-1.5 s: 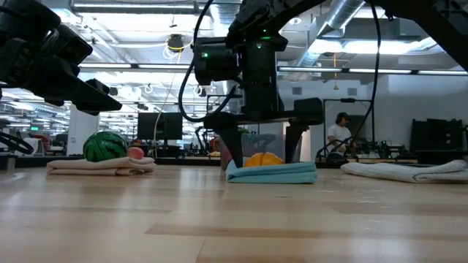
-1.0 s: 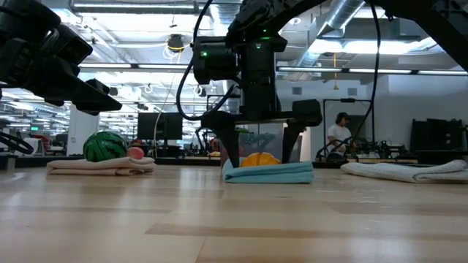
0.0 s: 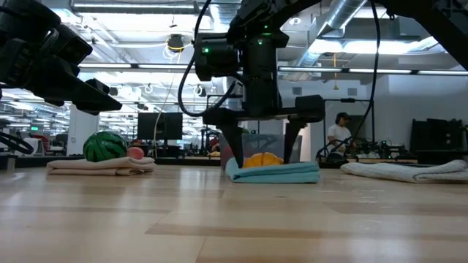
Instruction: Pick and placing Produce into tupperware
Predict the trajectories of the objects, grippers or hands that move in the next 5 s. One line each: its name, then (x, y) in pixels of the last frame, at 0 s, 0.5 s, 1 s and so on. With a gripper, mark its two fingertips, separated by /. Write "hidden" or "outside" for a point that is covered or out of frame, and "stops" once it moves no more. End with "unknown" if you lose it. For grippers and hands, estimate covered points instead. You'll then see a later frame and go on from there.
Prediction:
robot's right gripper: (243, 169)/(286, 170) (245, 171)/(292, 170) (242, 179)/(288, 181) (245, 180)/(279, 182) (246, 175)/(286, 177) (249, 163)/(293, 163) (245, 161)/(287, 162) (249, 161)/(282, 162) (251, 162)/(279, 163) (257, 168)/(276, 168) (251, 168)/(285, 168)

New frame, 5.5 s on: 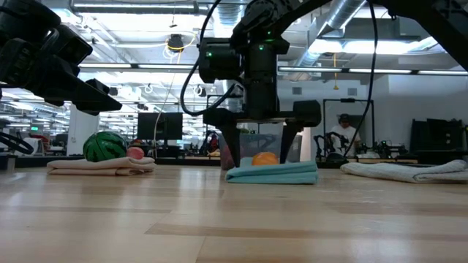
orange toy produce: (265, 161) (262, 161) (259, 161) (257, 161) (256, 161) (254, 161) (254, 161) (254, 161) (255, 152) (256, 141) (258, 134)
robot's right gripper: (238, 167)/(281, 170) (239, 167)/(279, 170) (242, 167)/(273, 169) (246, 167)/(267, 169) (243, 167)/(261, 169) (232, 166)/(276, 170) (235, 166)/(273, 169) (238, 166)/(268, 169) (241, 166)/(264, 169) (243, 156)/(266, 157) (246, 126)/(267, 126)

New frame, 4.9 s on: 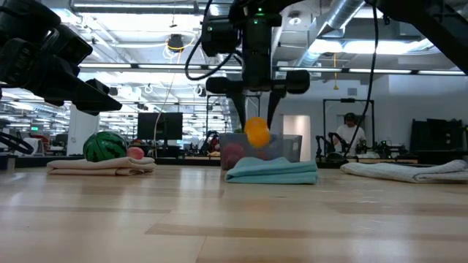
orange toy produce: (257, 132) (261, 140) (266, 147) (271, 154) (268, 159) stops
robot's right gripper: (246, 131)/(269, 132) (247, 108)/(267, 109) (252, 112)/(270, 114) (249, 118)/(276, 119) (249, 110)/(286, 108) (245, 121)/(288, 119) (246, 145)/(287, 145) (251, 165)/(290, 167) (255, 165)/(293, 166) (263, 172)/(298, 175) (269, 171)/(296, 173)

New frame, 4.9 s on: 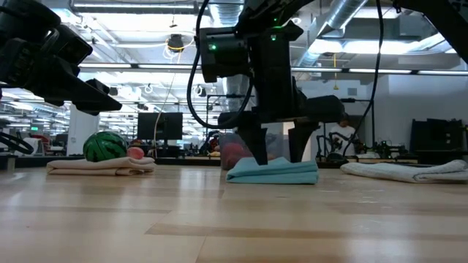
robot's right gripper: (265, 171)/(295, 174) (277, 172)/(285, 173) (271, 167)/(278, 167) (261, 143)/(267, 144) (259, 116)/(263, 117) (265, 124)/(273, 126) (243, 117)/(257, 121) (191, 84)/(203, 91) (188, 56)/(196, 63) (252, 50)/(252, 51) (311, 64)/(311, 65)

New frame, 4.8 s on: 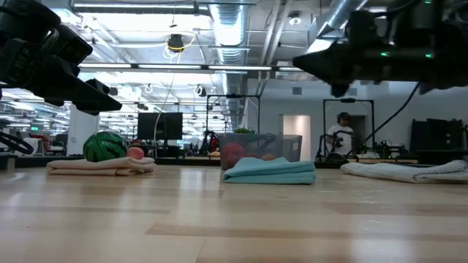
robot's left gripper: (119, 108)/(103, 102) (119, 108)/(103, 101) (119, 108)/(103, 101) (119, 108)/(103, 101) (119, 108)/(103, 101) (119, 108)/(104, 101) (120, 107)/(104, 100) (138, 65)/(132, 52) (158, 29)/(165, 21) (177, 45)/(193, 42) (142, 73)/(160, 66)
robot's right gripper: (289, 61)/(289, 61) (329, 70)/(329, 70) (364, 60)/(364, 61) (369, 64)/(368, 66) stops

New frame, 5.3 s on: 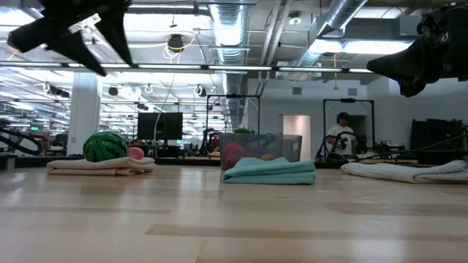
robot's left gripper: (110, 74)/(132, 65) (86, 98)/(113, 88) (97, 99)/(124, 89) (92, 108)/(128, 96) (76, 118)/(125, 110) (72, 129)/(125, 125) (75, 135)/(128, 134) (78, 143)/(131, 143) (77, 150)/(130, 151) (79, 154)/(127, 156) (88, 152)/(125, 154)

